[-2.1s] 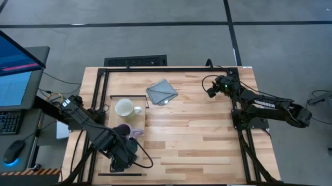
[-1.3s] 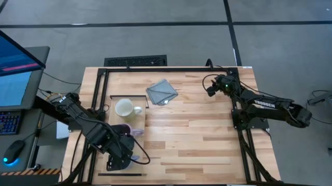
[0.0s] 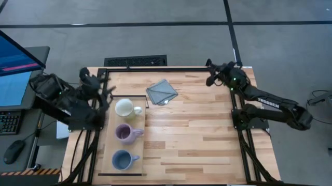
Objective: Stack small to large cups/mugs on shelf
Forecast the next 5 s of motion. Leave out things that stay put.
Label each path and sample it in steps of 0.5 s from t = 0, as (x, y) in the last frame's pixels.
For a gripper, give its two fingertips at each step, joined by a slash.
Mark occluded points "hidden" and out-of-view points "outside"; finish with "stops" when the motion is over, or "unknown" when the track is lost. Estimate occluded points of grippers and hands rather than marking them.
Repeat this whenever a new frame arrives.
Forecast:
robot's left gripper: (112, 80)/(117, 88) (104, 71)/(110, 76) (105, 78)/(111, 81) (102, 78)/(109, 80) (99, 71)/(105, 72) (98, 67)/(104, 68) (92, 71)/(99, 71) (96, 74)/(102, 74) (101, 74)/(107, 76) stops
robot's right gripper: (207, 67)/(210, 64) (220, 55)/(224, 53) (227, 61)/(231, 59) (233, 68)/(237, 66) (231, 69)/(235, 68) (231, 71)/(234, 69) (224, 72)/(228, 70) (222, 74)/(226, 72) (221, 76)/(224, 75) (217, 79)/(220, 77) (214, 83)/(217, 81)

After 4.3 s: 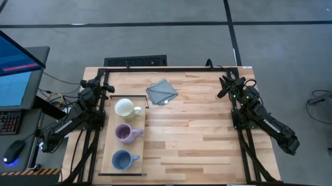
robot's right gripper: (219, 77)/(223, 76) (215, 83)/(218, 80) (215, 79)/(218, 77) (218, 72)/(221, 70) (222, 72)/(225, 69) (221, 75)/(225, 72) (218, 79)/(221, 76) stops

